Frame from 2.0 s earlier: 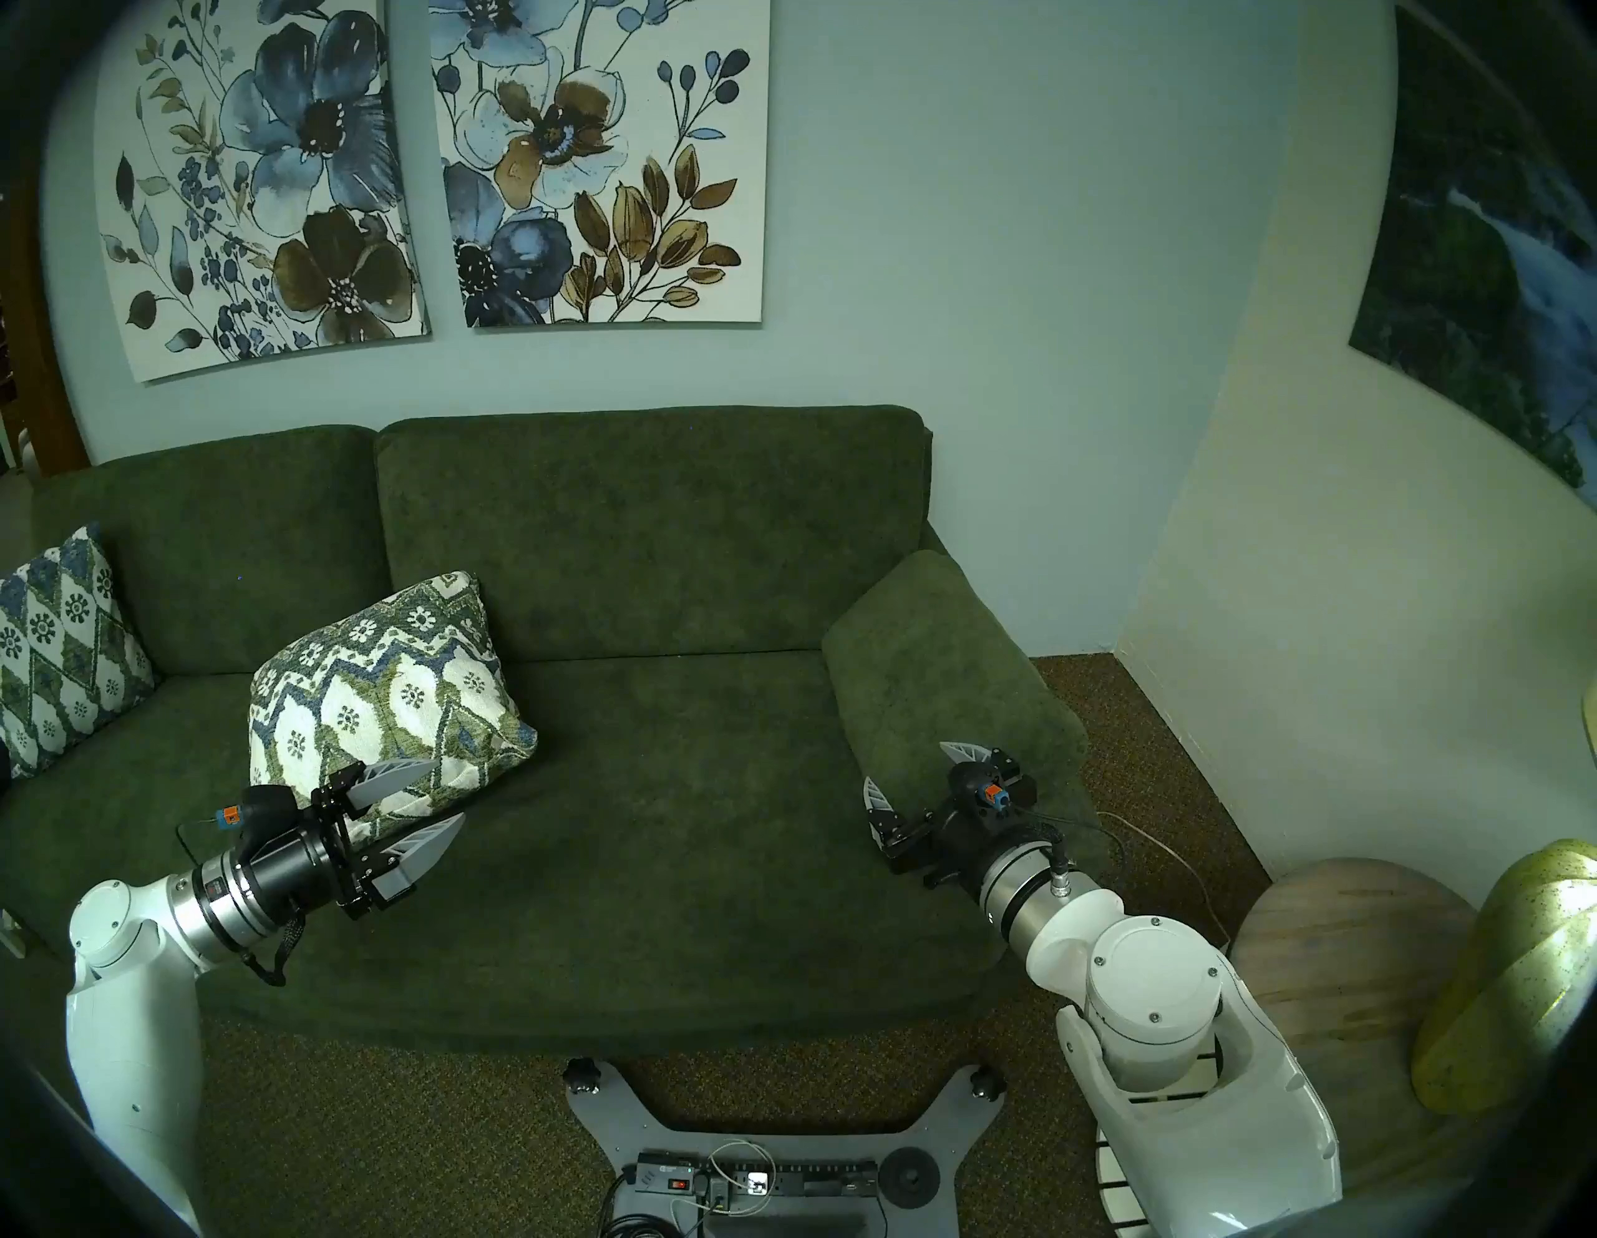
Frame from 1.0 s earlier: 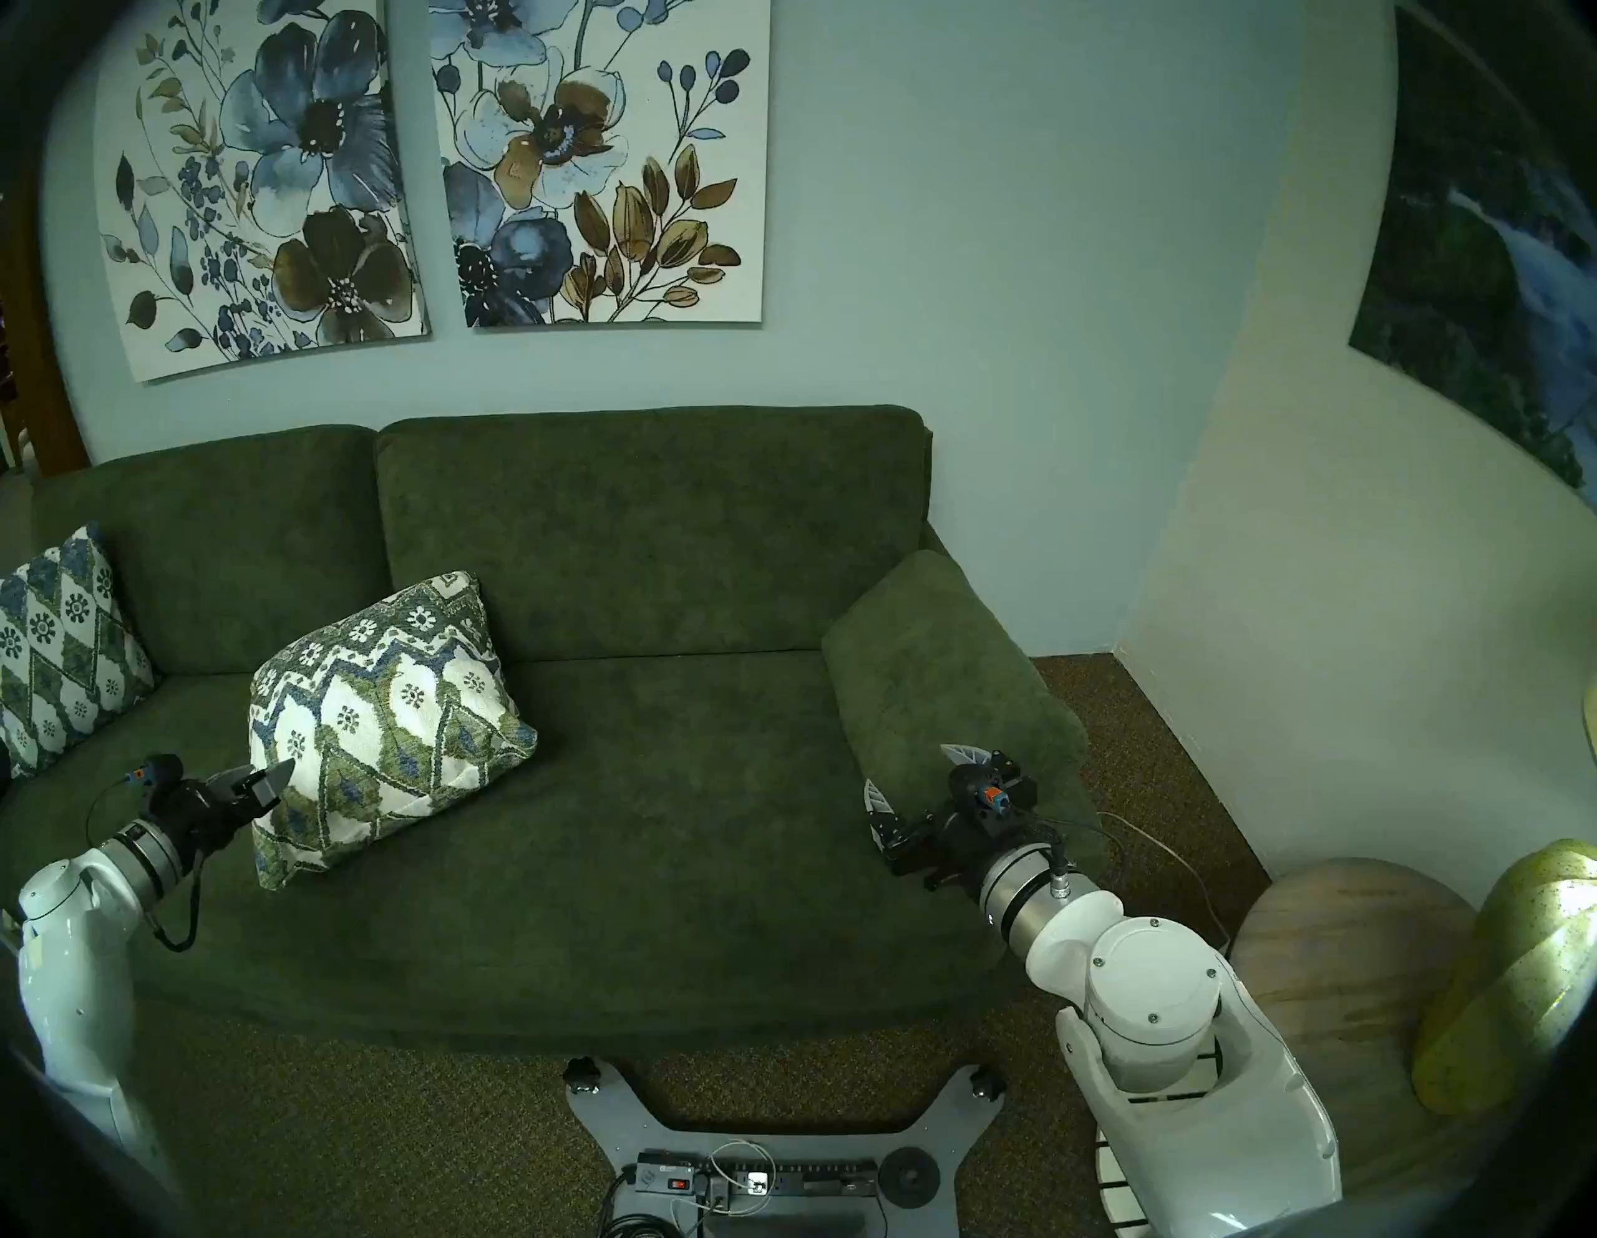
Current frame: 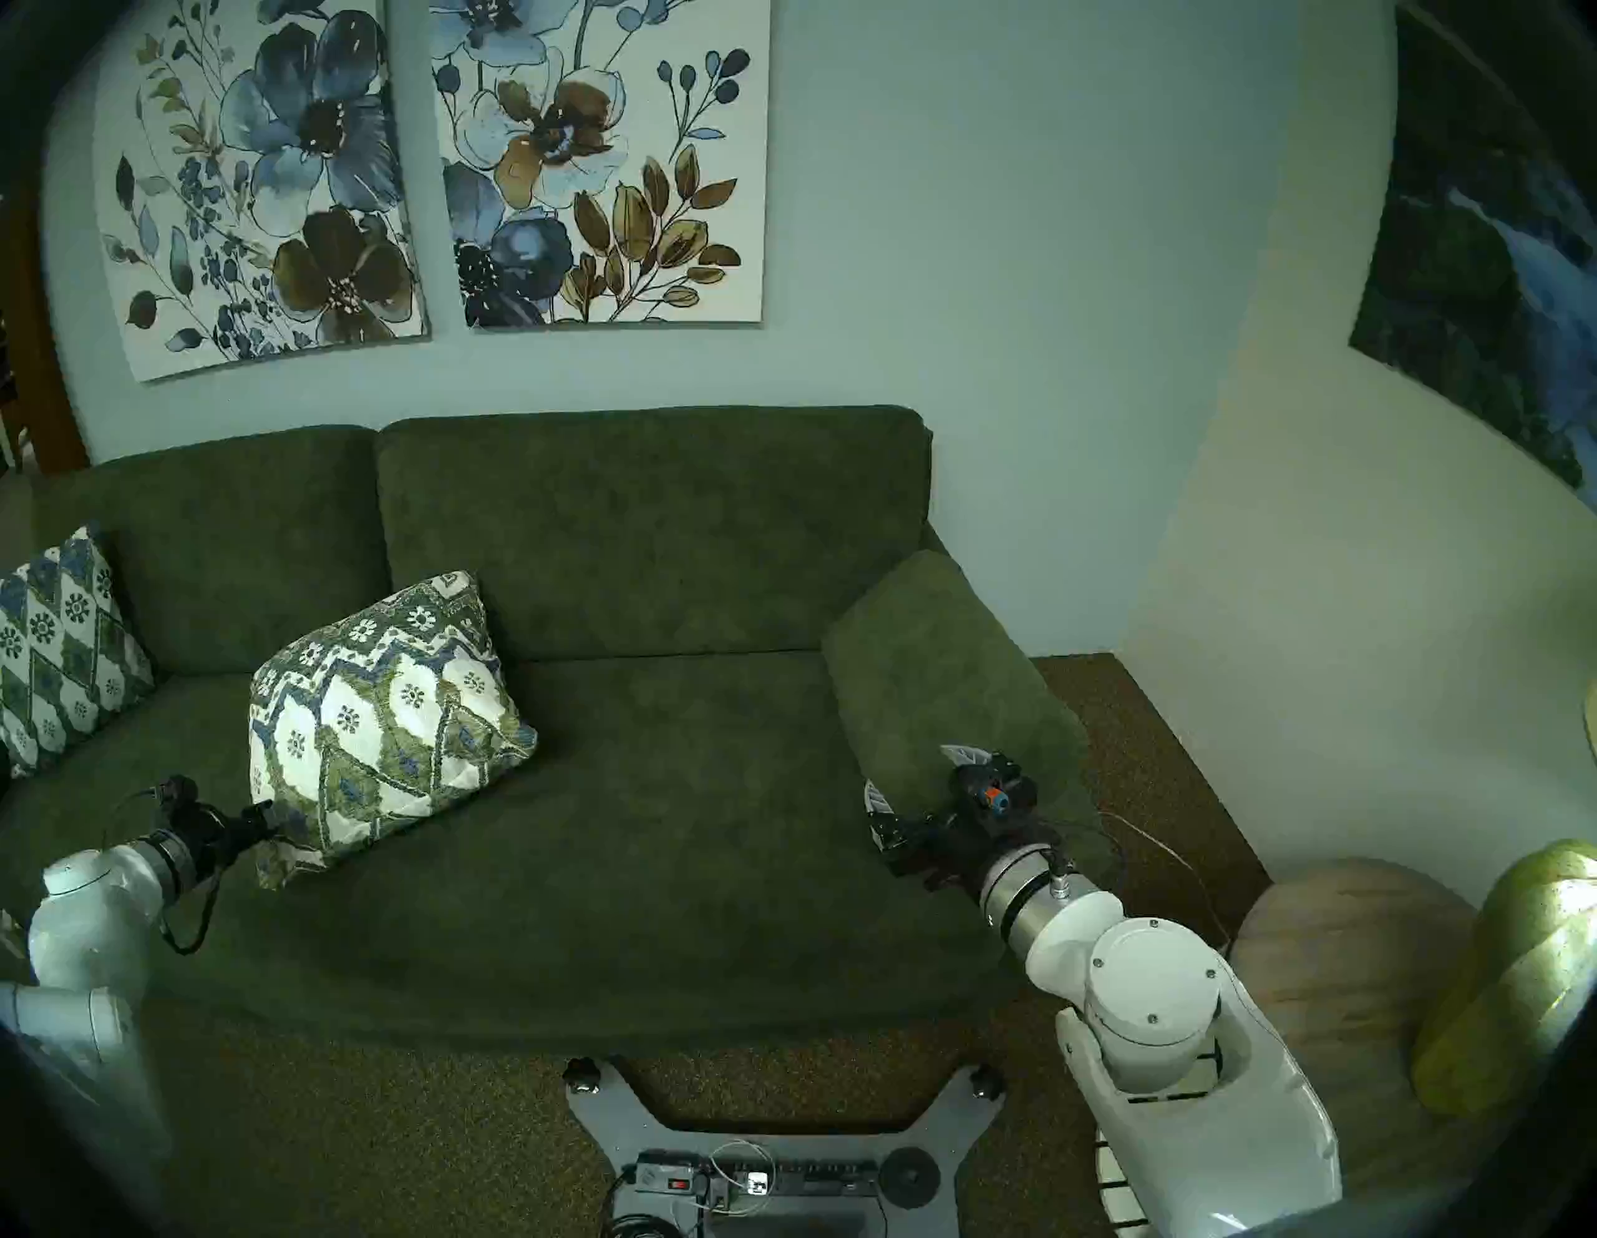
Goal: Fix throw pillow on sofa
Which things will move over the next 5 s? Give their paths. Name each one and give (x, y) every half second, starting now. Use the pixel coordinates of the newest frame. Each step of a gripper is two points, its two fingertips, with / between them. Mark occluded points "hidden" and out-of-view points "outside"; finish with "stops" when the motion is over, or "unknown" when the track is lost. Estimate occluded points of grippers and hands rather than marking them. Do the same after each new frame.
green and white patterned throw pillow: (384, 719) (386, 719) (387, 717) (398, 706) (433, 683) (484, 677) (509, 705) (545, 738) (598, 778) (659, 825) (696, 867)
robot's left gripper: (213, 824)/(263, 815) (243, 867)/(264, 863) (258, 865)/(260, 864) (285, 778)/(286, 778) (340, 710)/(341, 710) (438, 672)/(439, 674) (498, 660)/(499, 661) (536, 677)/(536, 679) (641, 682)/(642, 684) (690, 773)/(691, 775) (626, 786)/(658, 822)

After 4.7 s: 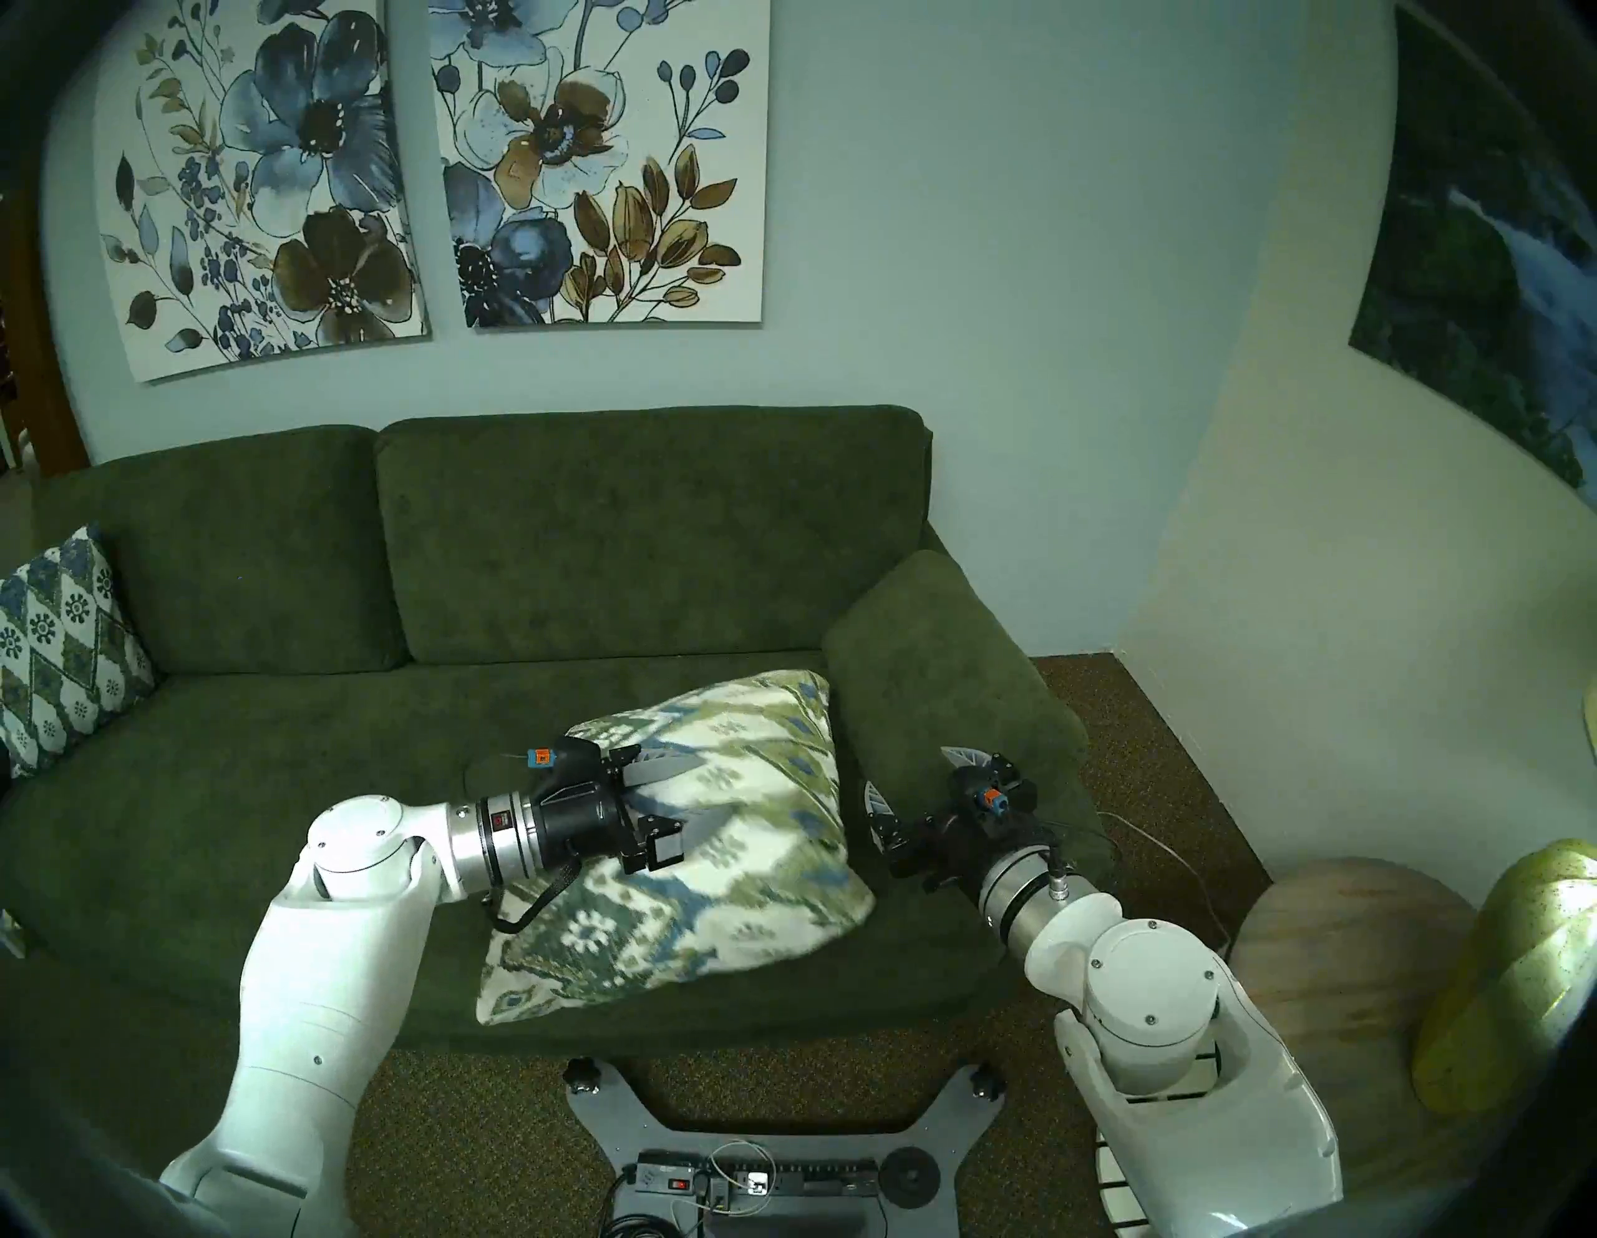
green and white patterned throw pillow: (684, 844) (704, 883) (716, 905) stops
robot's left gripper: (661, 782)/(673, 800) (611, 790)/(644, 823) (593, 783)/(623, 813) (565, 771)/(590, 798) (558, 793)/(578, 827) (564, 808)/(590, 847) (570, 802)/(598, 840) stops
robot's right gripper: (961, 772)/(889, 807) (960, 772)/(889, 806) (960, 772)/(889, 806) (959, 772)/(888, 807) (959, 772)/(888, 807) (959, 772)/(888, 807) (959, 772)/(888, 807) (919, 814)/(855, 850) (886, 841)/(831, 865) (856, 860)/(812, 886) (889, 839)/(844, 859)

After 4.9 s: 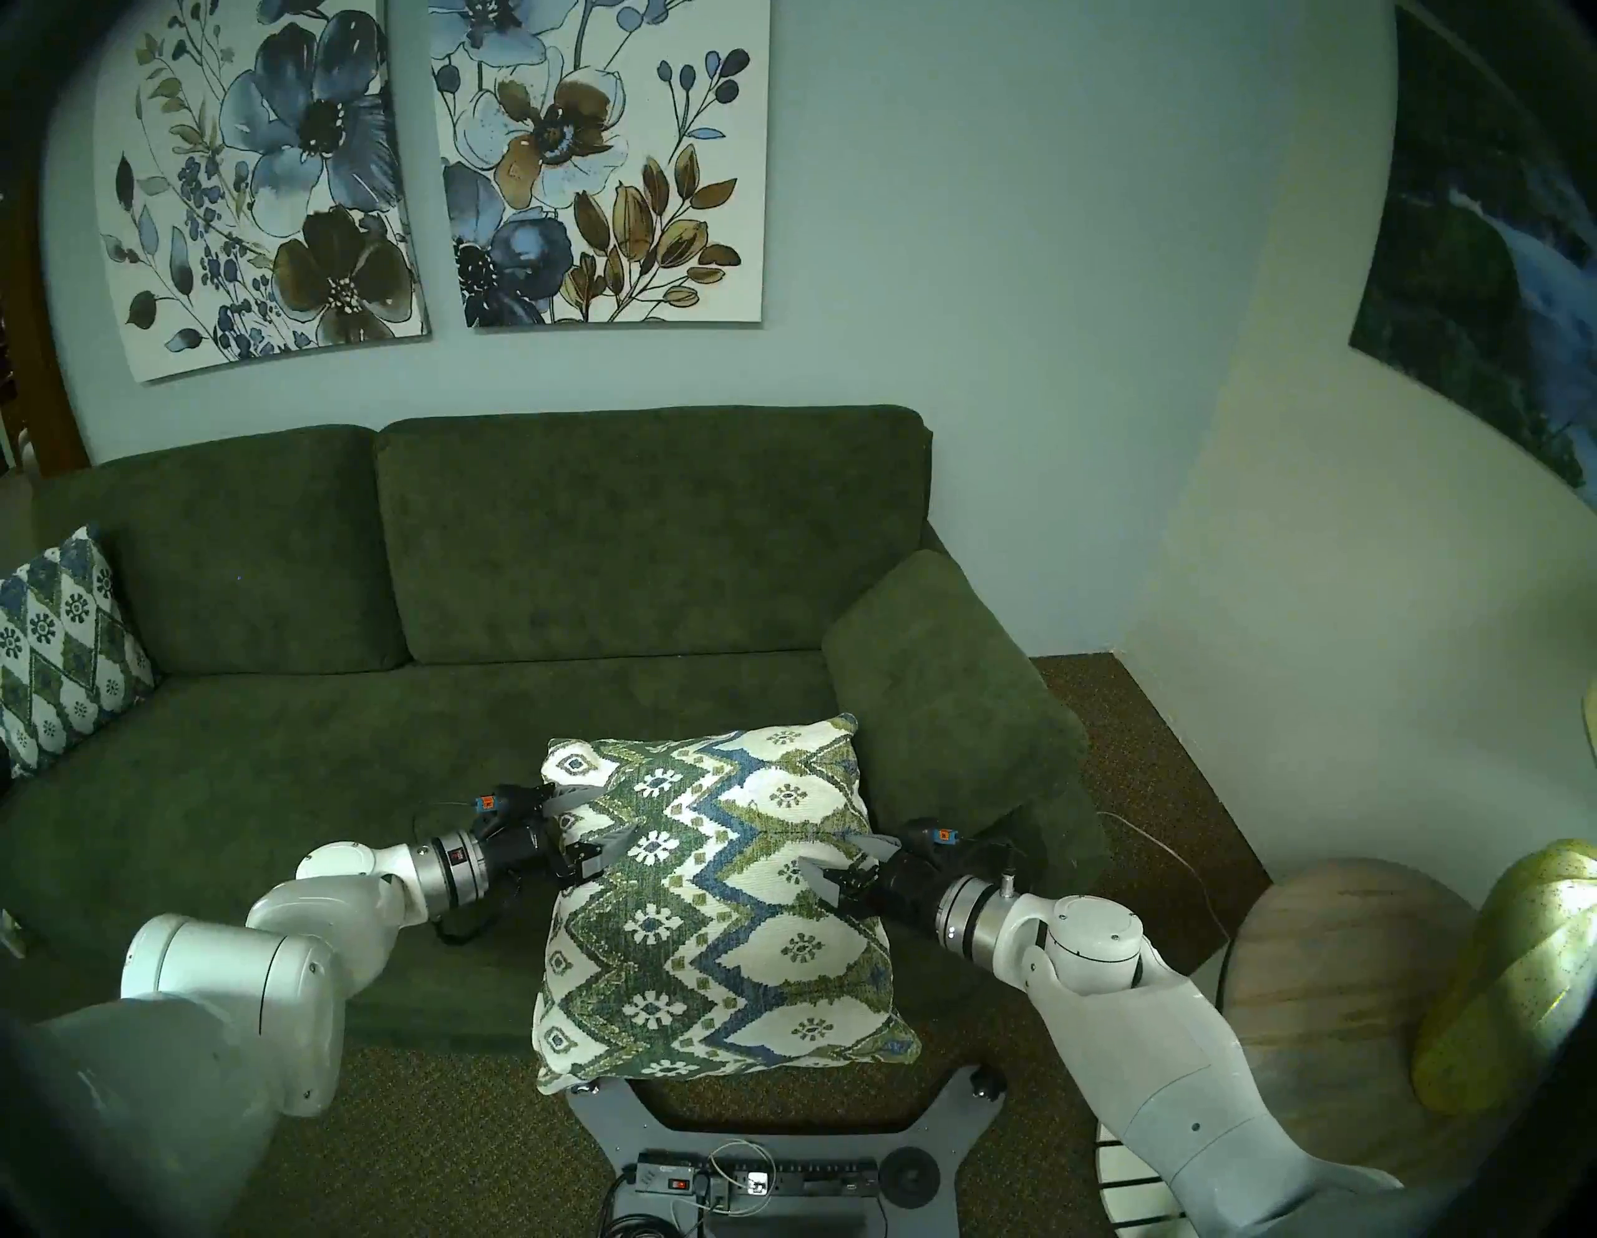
robot's left gripper: (577, 801)/(605, 839) (573, 804)/(601, 843) (570, 806)/(598, 844) (570, 807)/(598, 845) (573, 803)/(601, 841) (572, 801)/(600, 839) (523, 777)/(554, 815) (502, 789)/(532, 828) (489, 805)/(517, 844) (488, 821)/(514, 861) (500, 820)/(524, 862)
robot's right gripper: (878, 848)/(834, 868) (904, 859)/(858, 879) (878, 864)/(836, 884) (859, 870)/(818, 889) (836, 872)/(813, 883) (837, 863)/(831, 866) (852, 846)/(849, 848) (870, 785)/(868, 786) (895, 687)/(893, 688) (895, 672)/(894, 673) (885, 685)/(883, 686)

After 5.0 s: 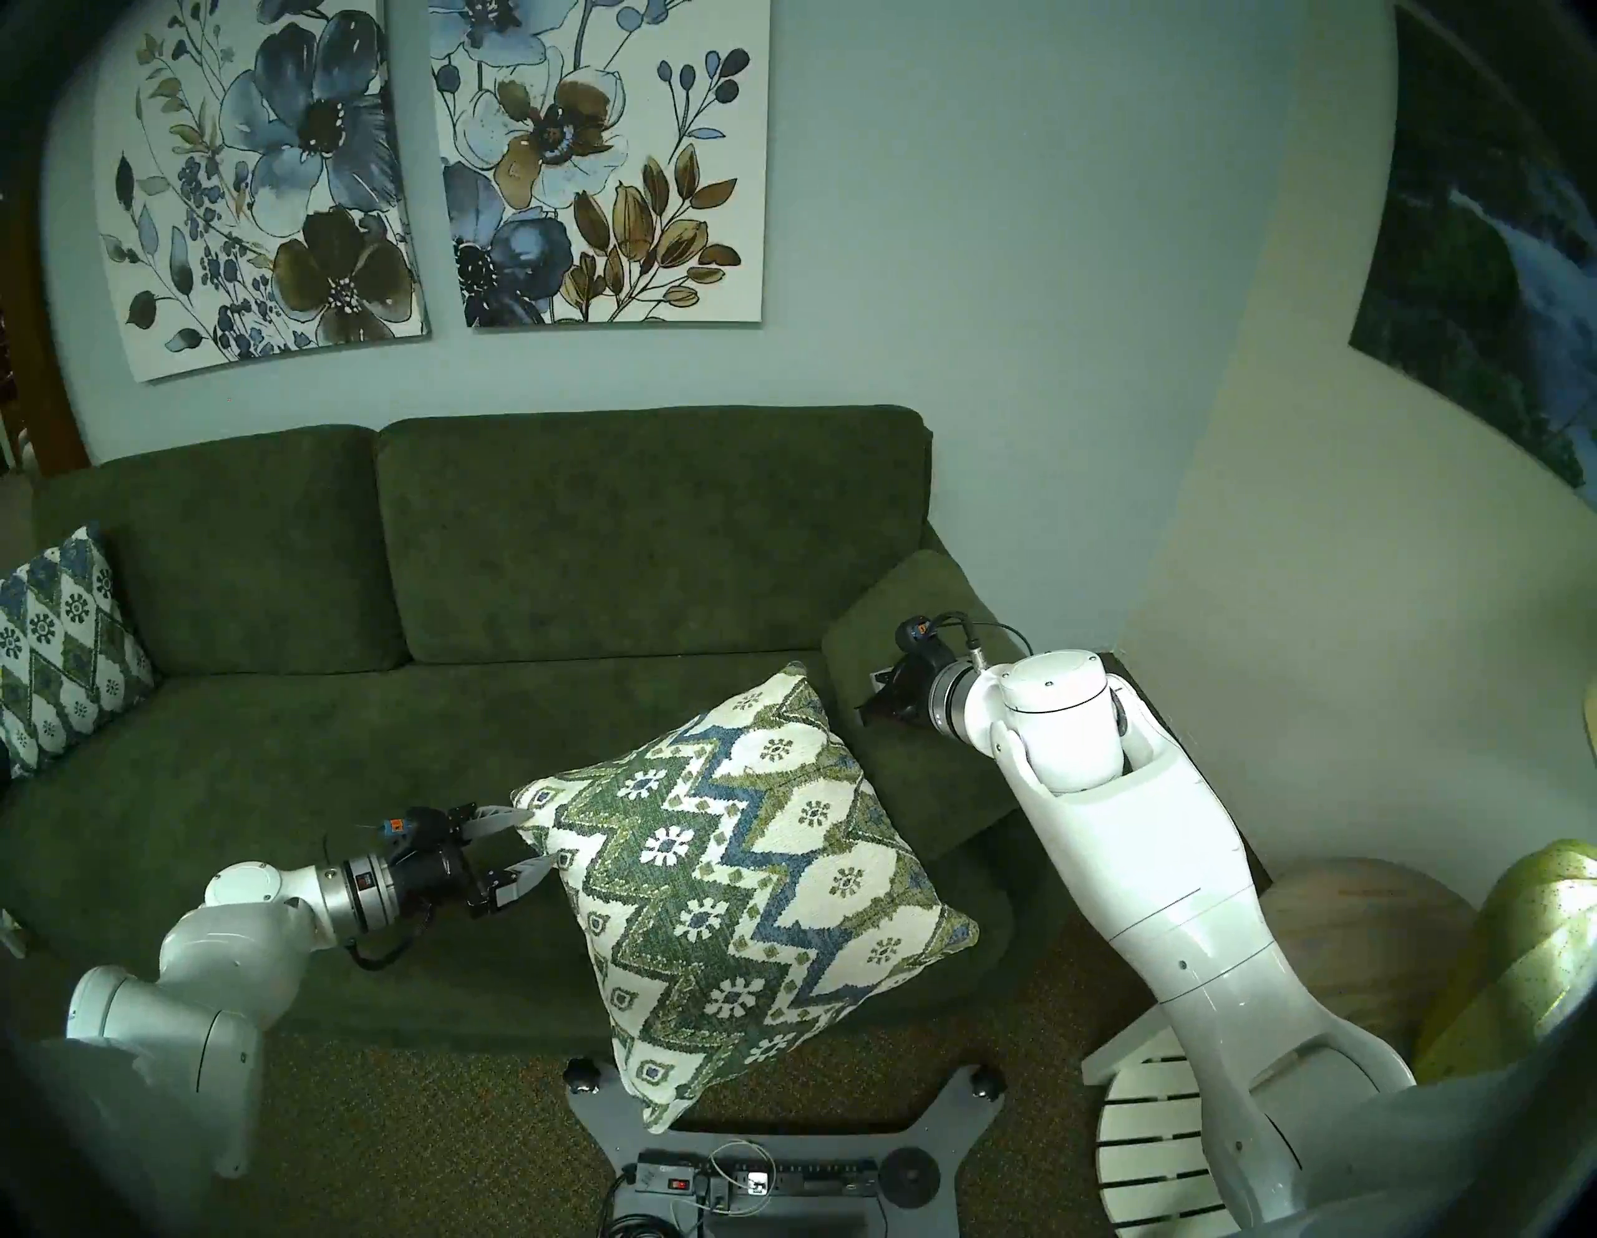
green and white patterned throw pillow: (734, 881) (734, 881) (734, 881) (734, 881) (735, 881) (735, 880) (731, 877) (728, 875) (732, 852) (751, 810) (769, 783)
robot's right gripper: (885, 685)/(883, 686) (859, 790)/(858, 791) (923, 797)/(865, 835) (936, 825)/(879, 859) (917, 847)/(864, 875) (893, 838)/(844, 860) (865, 833)/(818, 852) (856, 826)/(809, 846) (844, 794)/(834, 799) (859, 682)/(854, 685) (884, 661)/(879, 663)

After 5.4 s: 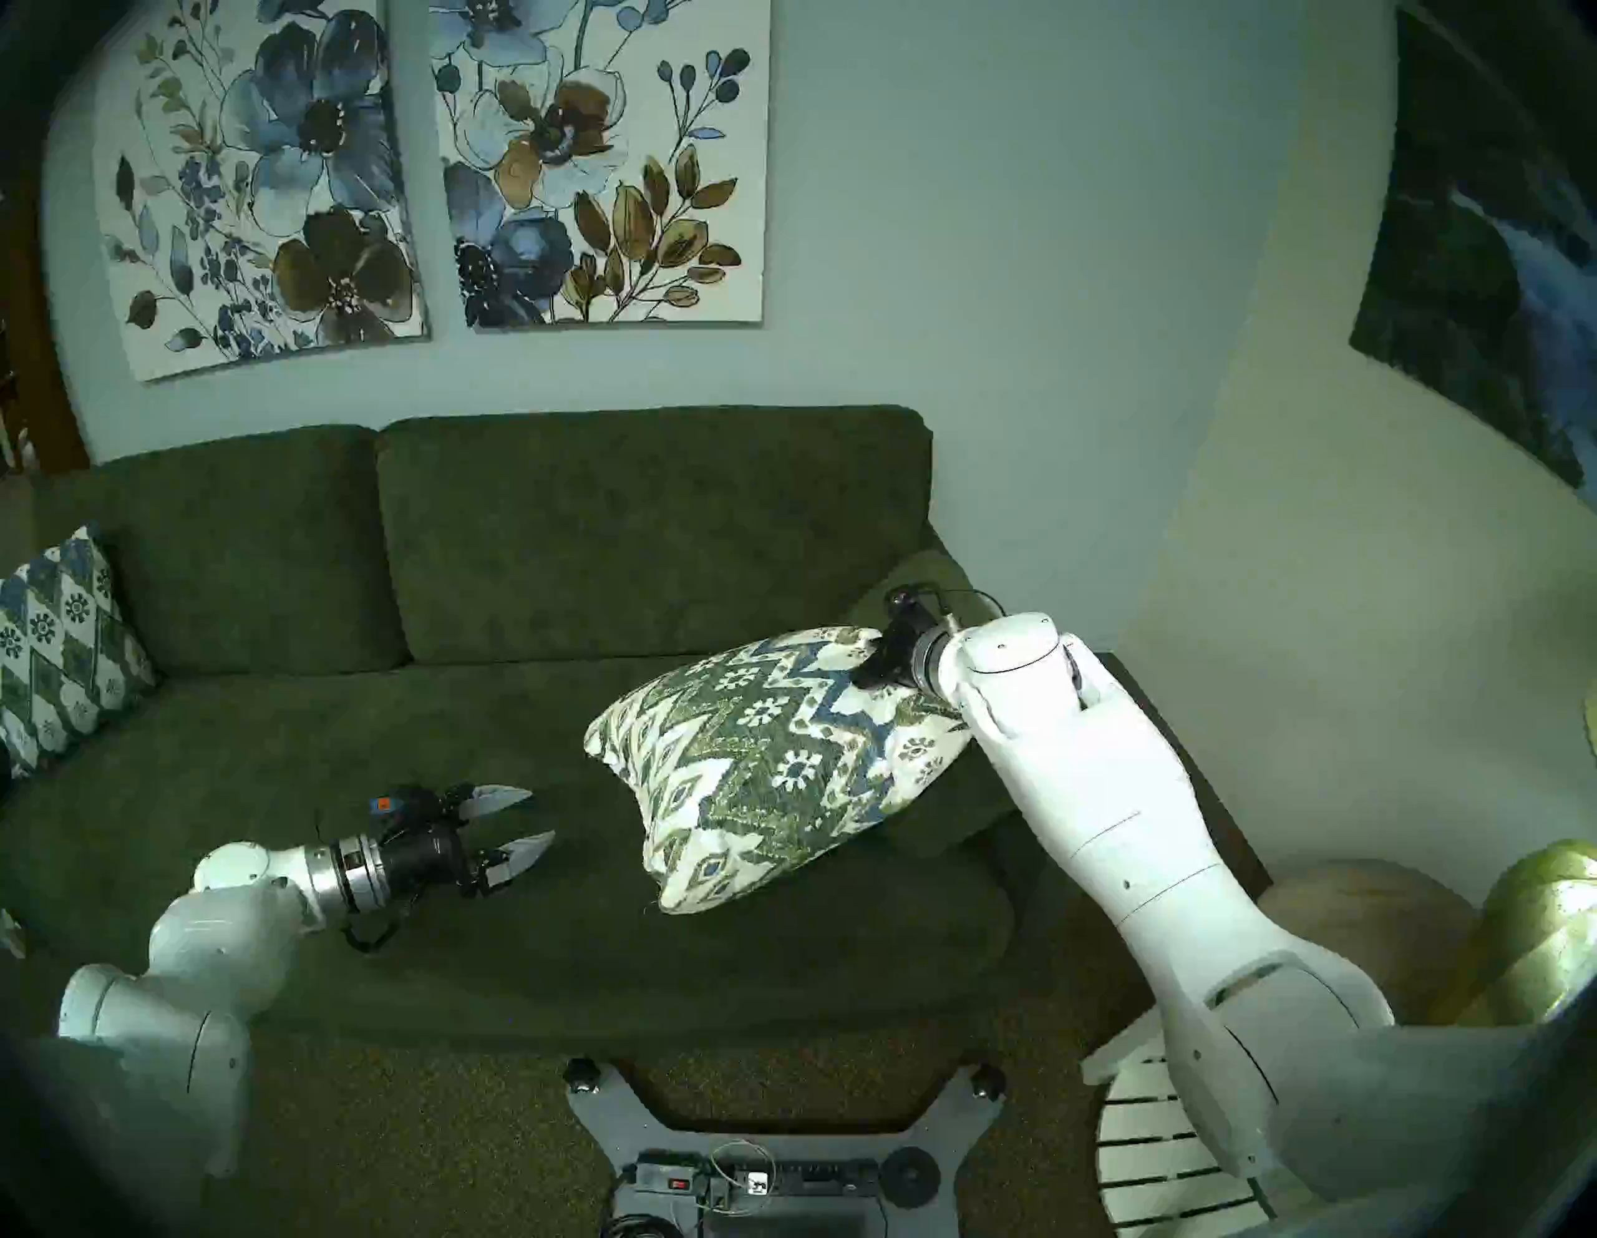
robot's left gripper: (498, 801)/(519, 842) (494, 798)/(516, 840) (483, 800)/(505, 840) (475, 800)/(498, 837) (485, 787)/(506, 825) (508, 779)/(527, 817) stops
robot's right gripper: (886, 637)/(882, 640) (874, 580)/(873, 580) (879, 492)/(877, 493) (893, 516)/(891, 517) (874, 566)/(872, 567) (872, 591)/(816, 629) (928, 621)/(872, 659) (941, 602)/(887, 639) (926, 572)/(874, 601) (893, 581)/(844, 605) (879, 582)/(829, 603)

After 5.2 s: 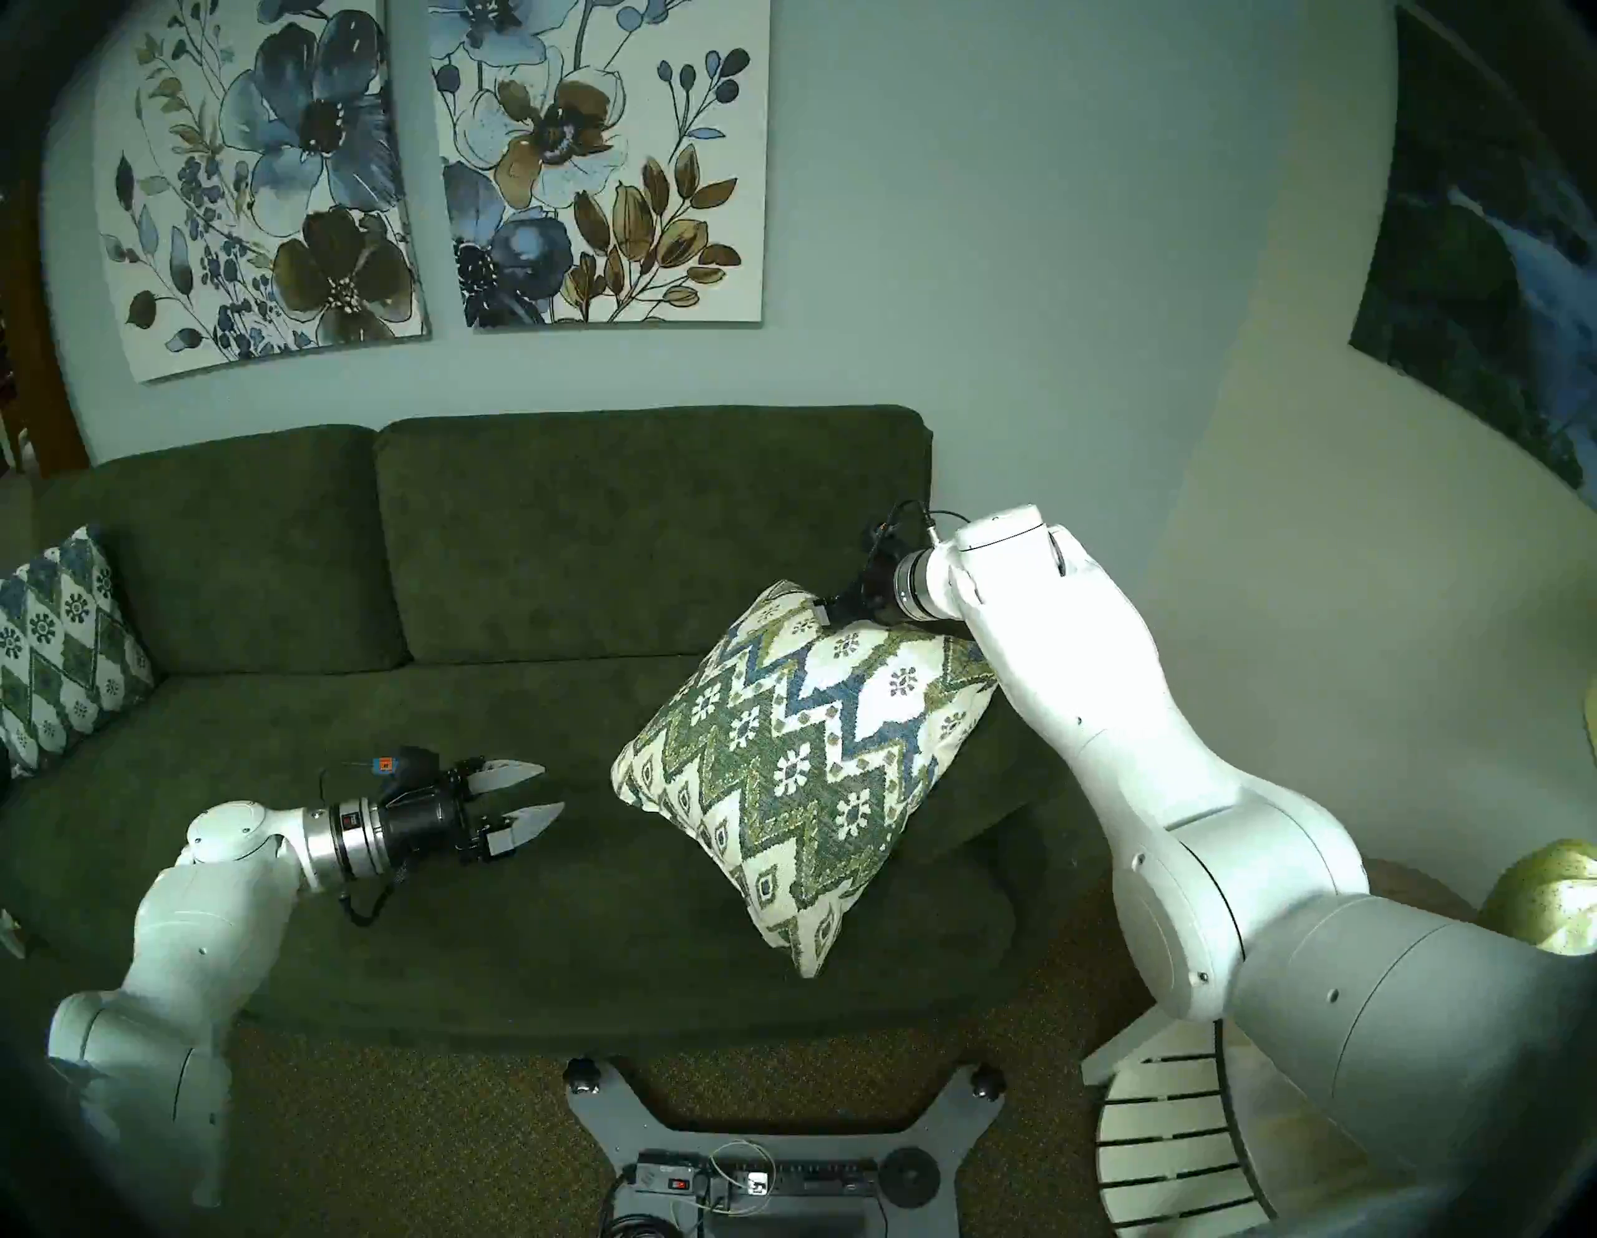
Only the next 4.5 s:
green and white patterned throw pillow: (801, 761) (801, 763) (800, 767) (800, 767) (806, 746) (826, 699) (832, 685) (837, 672) stops
robot's right gripper: (878, 590)/(828, 610) (879, 611)/(831, 631) (872, 632)/(826, 653) (855, 647)/(845, 652) (862, 606)/(854, 610) (872, 556)/(868, 559) (880, 512)/(875, 515) (868, 541)/(865, 543) (860, 552)/(856, 554) (884, 533)/(836, 555)

